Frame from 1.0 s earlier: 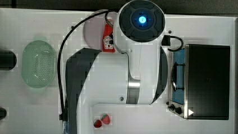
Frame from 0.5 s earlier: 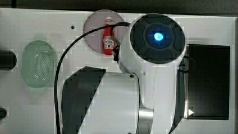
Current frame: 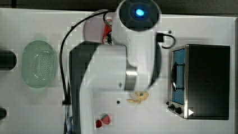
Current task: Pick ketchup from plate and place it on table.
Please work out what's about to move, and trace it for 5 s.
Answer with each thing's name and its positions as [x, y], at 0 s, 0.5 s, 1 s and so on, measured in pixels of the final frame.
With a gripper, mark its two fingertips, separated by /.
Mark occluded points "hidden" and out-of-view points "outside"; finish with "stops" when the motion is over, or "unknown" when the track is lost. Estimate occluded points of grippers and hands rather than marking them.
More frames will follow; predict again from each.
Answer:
red ketchup bottle: [109, 37] hidden hidden hidden [107, 27] [107, 24] hidden hidden [133, 31] [130, 45] [127, 66]
gripper: [132, 60]/[115, 44] [123, 55]/[107, 48] [122, 46]/[106, 44] [119, 42]/[104, 41] [120, 38]/[105, 38] [117, 34]/[107, 34] [119, 40]/[108, 40] [123, 29]/[111, 28] [139, 43]/[125, 40] [140, 69]/[128, 66] [132, 80]/[122, 77]

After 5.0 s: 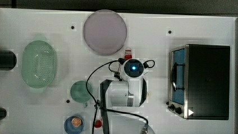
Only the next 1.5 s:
gripper: [133, 80]/[122, 77] [134, 75]/[119, 71] [138, 59]/[122, 50] [139, 45]/[121, 30]

